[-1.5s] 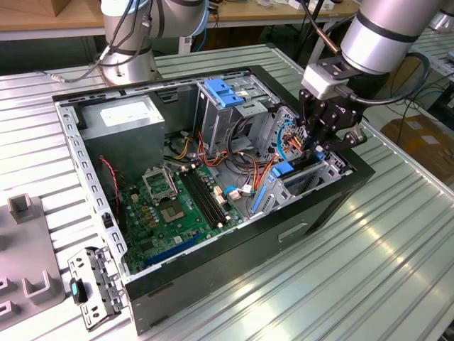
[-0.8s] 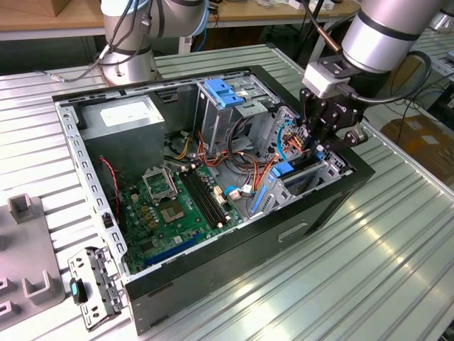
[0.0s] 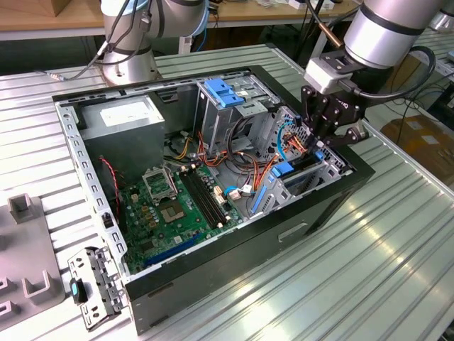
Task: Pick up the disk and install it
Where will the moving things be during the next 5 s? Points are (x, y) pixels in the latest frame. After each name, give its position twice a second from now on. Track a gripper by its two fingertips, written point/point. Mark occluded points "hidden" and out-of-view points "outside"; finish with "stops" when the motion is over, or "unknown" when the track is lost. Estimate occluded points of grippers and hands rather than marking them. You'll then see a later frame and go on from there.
gripper: (308, 145)/(313, 151) (311, 148)/(311, 148) (311, 148)/(311, 148) (306, 149)/(307, 150) (306, 149)/(307, 149) (309, 144)/(309, 144) (313, 135)/(313, 136) (311, 129)/(311, 129) (306, 123)/(306, 124) (301, 118)/(301, 118) (298, 114)/(298, 114)

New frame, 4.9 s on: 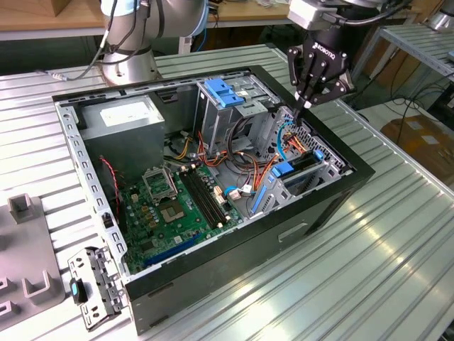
gripper: (299, 114)/(299, 115) (298, 115)/(298, 115) (297, 117)/(303, 121) (296, 118)/(306, 125) (300, 122)/(305, 125) (301, 124)/(304, 126) (300, 125)/(303, 127) (299, 126)/(304, 129) (300, 128)/(302, 129) stops

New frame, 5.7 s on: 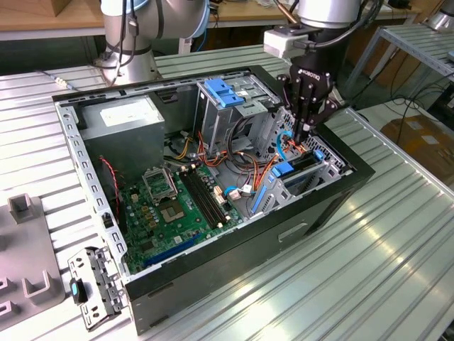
gripper: (299, 137)/(301, 138) (301, 141)/(303, 143) (302, 144)/(304, 146) (302, 148)/(304, 150) (302, 149)/(304, 151) stops

